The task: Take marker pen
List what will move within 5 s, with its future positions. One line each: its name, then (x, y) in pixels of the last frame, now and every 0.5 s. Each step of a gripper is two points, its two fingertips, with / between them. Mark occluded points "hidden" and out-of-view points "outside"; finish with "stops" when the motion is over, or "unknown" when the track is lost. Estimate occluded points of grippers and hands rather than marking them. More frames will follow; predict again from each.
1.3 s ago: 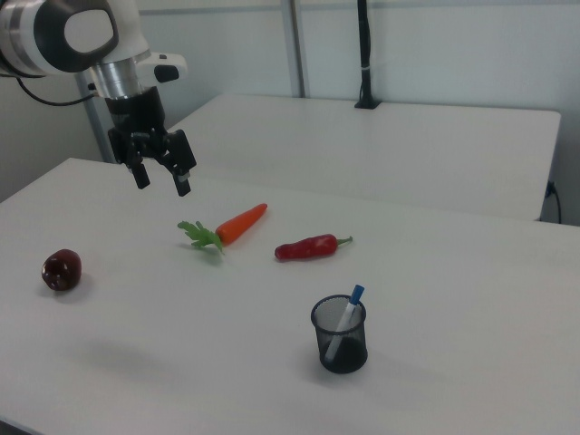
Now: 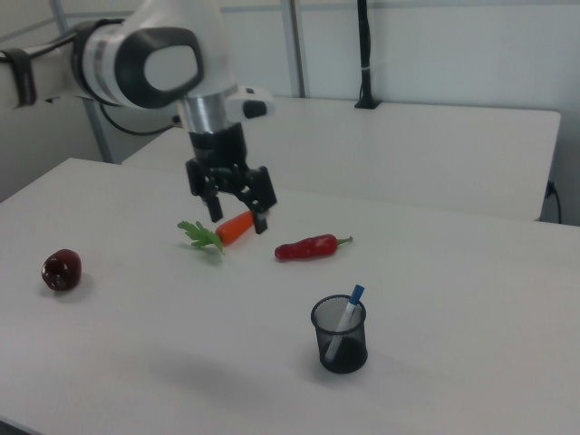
blue and white marker pen: (344, 324) (344, 324) (344, 323) (344, 322) (345, 315) (321, 296) (269, 265) (207, 263) (158, 287) (176, 304) (191, 319)
gripper: (264, 232)/(223, 223) (347, 272)/(306, 260) (371, 289)/(342, 280) (368, 291)/(351, 286) (365, 287)/(358, 285) (366, 256)/(358, 253) (328, 213)/(320, 211) (221, 227)/(213, 225) (173, 263)/(166, 262) (186, 278)/(176, 276) (200, 255)/(168, 250)

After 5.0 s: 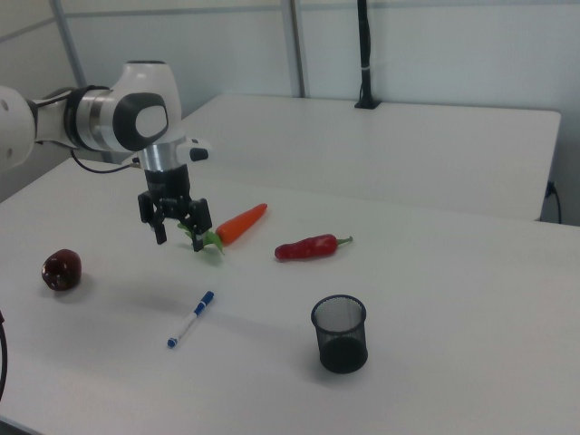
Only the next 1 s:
gripper: (200, 259)/(169, 254) (195, 219)/(158, 213) (188, 195)/(150, 188)

